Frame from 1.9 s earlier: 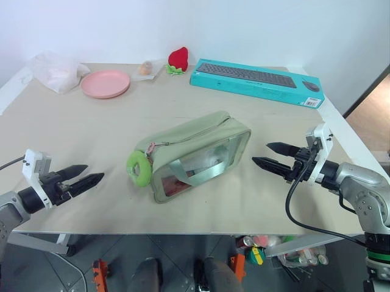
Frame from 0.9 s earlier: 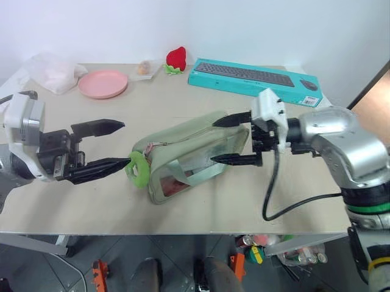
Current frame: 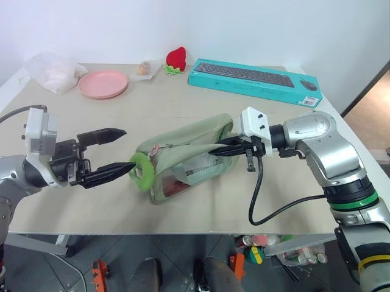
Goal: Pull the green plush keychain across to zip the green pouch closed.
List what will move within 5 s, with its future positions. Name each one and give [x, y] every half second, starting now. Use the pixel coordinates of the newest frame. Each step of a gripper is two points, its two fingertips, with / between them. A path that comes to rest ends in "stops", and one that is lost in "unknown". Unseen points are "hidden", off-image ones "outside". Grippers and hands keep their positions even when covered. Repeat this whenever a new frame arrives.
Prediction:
green zip pouch: [188, 158] [180, 133] [188, 122] [176, 143] [177, 143] [173, 143] [172, 144] stops
green plush ring keychain: [141, 172] [129, 122] [130, 117] [118, 137] [117, 140] [113, 143] [113, 144] [113, 144] [113, 142] [113, 142] [132, 132]
left gripper: [127, 132]/[136, 164] [126, 127]/[137, 158] [115, 124]/[130, 153] [116, 122]/[132, 151] [114, 122]/[131, 149] [99, 123]/[116, 146] [124, 127]/[135, 157] [133, 135]/[142, 164] [119, 131]/[129, 151] [116, 141]/[123, 150] [135, 135]/[140, 140]
right gripper: [213, 145]/[208, 153] [202, 122]/[196, 130] [203, 111]/[197, 118] [186, 128]/[183, 134] [187, 125]/[178, 145] [230, 129]/[221, 150] [228, 132]/[218, 153] [220, 139]/[214, 147] [218, 142]/[214, 145] stops

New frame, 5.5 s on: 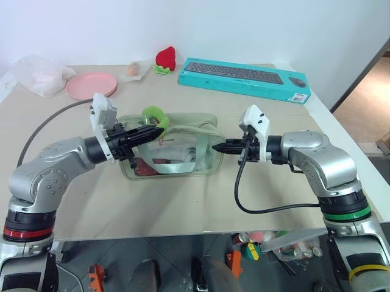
green zip pouch: [170, 146] [170, 146] [170, 146] [168, 145] [169, 147] [169, 148] [171, 148] [177, 148] [178, 148] [178, 148] [186, 148]
green plush ring keychain: [155, 120] [152, 122] [150, 123] [149, 121] [150, 123] [151, 123] [154, 123] [159, 125] [160, 125] [159, 121] [225, 110]
left gripper: [160, 126]/[165, 129] [135, 127]/[143, 137] [114, 142]/[123, 155] [112, 122]/[119, 129] [118, 132]/[123, 136] [123, 139]/[127, 141] [126, 139]/[129, 141] [130, 141]/[134, 143] [132, 141]/[136, 143] [132, 141]/[136, 143] [138, 143]/[142, 145]
right gripper: [216, 144]/[211, 147] [216, 145]/[212, 148] [216, 146]/[212, 149] [215, 149]/[210, 152] [216, 149]/[211, 152] [216, 150]/[211, 152] [232, 73]/[224, 97] [183, 117]/[179, 145] [169, 112]/[165, 141] [169, 122]/[166, 128] [236, 107]/[233, 113]

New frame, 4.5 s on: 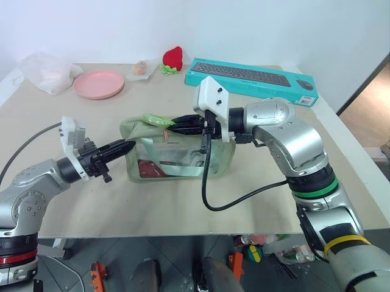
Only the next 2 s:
green zip pouch: [178, 148] [186, 148] [196, 150] [191, 150] [189, 151]
green plush ring keychain: [159, 121] [225, 110] [285, 113] [257, 145] [243, 164]
left gripper: [132, 141]/[136, 143] [138, 143]/[142, 145] [145, 145]/[149, 147] [141, 142]/[145, 145] [117, 143]/[125, 147]
right gripper: [169, 122]/[166, 128] [236, 107]/[233, 113] [297, 109]/[294, 114] [261, 138]/[255, 148] [277, 124]/[267, 140]

